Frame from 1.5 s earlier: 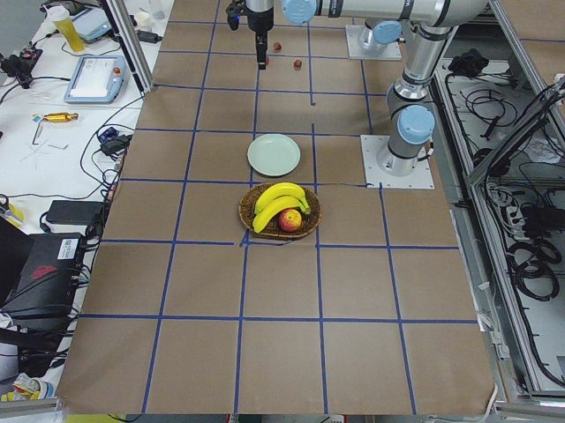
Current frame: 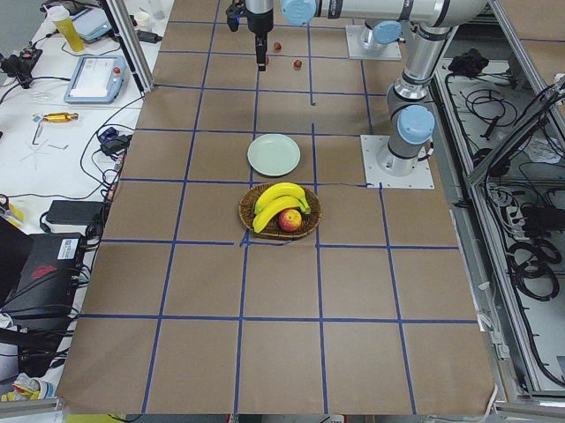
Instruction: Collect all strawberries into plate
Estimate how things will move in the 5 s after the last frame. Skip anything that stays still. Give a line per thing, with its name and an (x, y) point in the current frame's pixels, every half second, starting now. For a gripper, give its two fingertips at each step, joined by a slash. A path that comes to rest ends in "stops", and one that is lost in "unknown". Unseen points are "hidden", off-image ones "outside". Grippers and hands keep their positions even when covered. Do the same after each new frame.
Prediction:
red strawberry: (277, 47) (277, 47) (277, 47) (277, 47) (277, 47) (276, 50) (273, 60) (270, 69) (270, 80) (276, 95) (276, 96)
robot's right gripper: outside outside (265, 21)/(263, 9) (274, 44)/(273, 32) (280, 50)/(278, 39) (281, 51)/(280, 44) (278, 48)/(278, 44) (267, 57)/(266, 53) (272, 88)/(272, 84) (278, 101)/(277, 93) (271, 72)/(269, 60)

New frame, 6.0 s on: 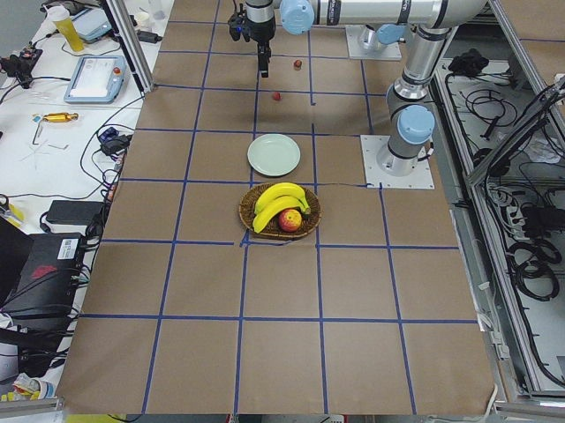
red strawberry: hidden hidden (276, 91) (278, 96) (280, 101) (282, 106) stops
red strawberry: (298, 63) (298, 63) (298, 63) (298, 63) (298, 63) (298, 63) (298, 64) (295, 74) (292, 84) (290, 95) (290, 97)
robot's right gripper: (268, 63)/(266, 57) (263, 71)/(263, 67) (276, 96)/(276, 92) (283, 110)/(282, 106) (281, 87)/(280, 75) (295, 72)/(291, 61) (300, 70)/(297, 59) (298, 70)/(297, 64) (285, 74)/(285, 70) (288, 98)/(288, 94) (286, 97)/(285, 88)

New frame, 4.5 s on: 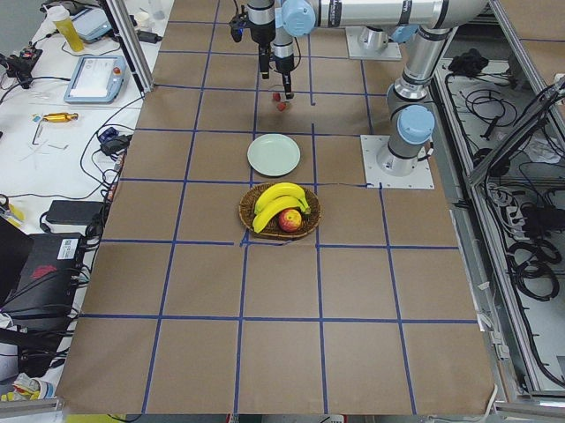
robot's left gripper: (266, 79)/(267, 62) (266, 79)/(267, 62) (265, 82)/(265, 65) (264, 83)/(266, 67) (265, 84)/(266, 68) (261, 85)/(261, 69) (267, 96)/(266, 81) (279, 109)/(279, 95) (285, 114)/(284, 102) (283, 111)/(283, 106) (274, 118)/(275, 114)
robot's right gripper: (288, 99)/(288, 95) (286, 95)/(285, 86) (263, 42)/(263, 33) (244, 6)/outside (266, 4)/outside outside outside stops

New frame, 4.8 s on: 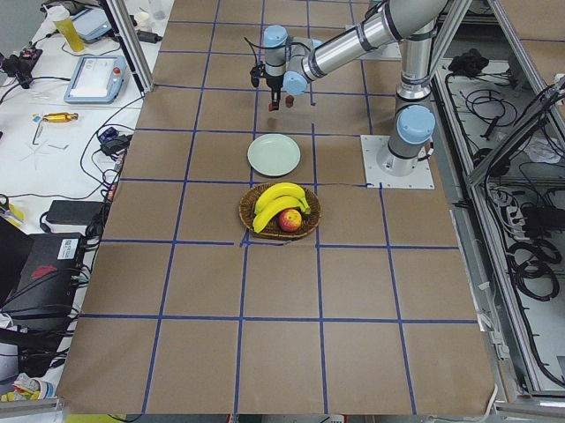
red strawberry: (272, 108) (277, 124) (282, 140) (283, 148) stops
red strawberry: (290, 100) (290, 100) (290, 100) (290, 100) (290, 100) (290, 100) (290, 100) (280, 102) (274, 118) (274, 142) (274, 150)
robot's left gripper: (276, 110)/(277, 106) (277, 131)/(277, 128) (285, 143)/(285, 132) (280, 118)/(283, 104) (281, 105)/(284, 91) (287, 103)/(290, 91) (288, 103)/(290, 97) (282, 103)/(283, 98) (267, 125)/(269, 120) (272, 147)/(275, 140) (265, 126)/(268, 111)

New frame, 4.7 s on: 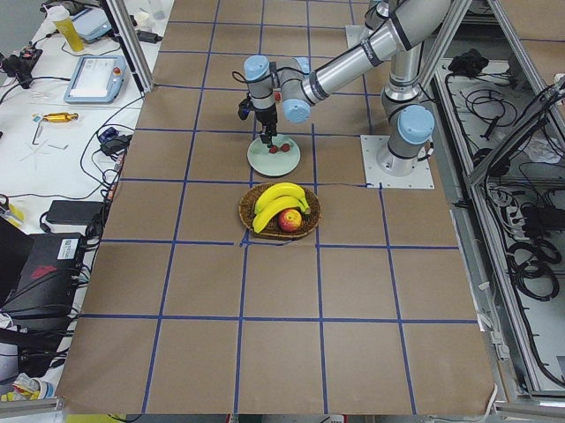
red strawberry: (276, 96) (276, 96) (276, 97) (273, 101) (267, 109) (261, 118) (263, 141) (264, 161) (260, 164) stops
robot's left gripper: (271, 147)/(274, 137) (264, 113)/(266, 98) (271, 99)/(269, 85) (276, 102)/(276, 91) (274, 100)/(274, 95) (261, 123)/(262, 117) (269, 153)/(271, 147) (261, 142)/(264, 130) (255, 89)/(258, 72) (254, 67)/(258, 51) (256, 65)/(259, 48)

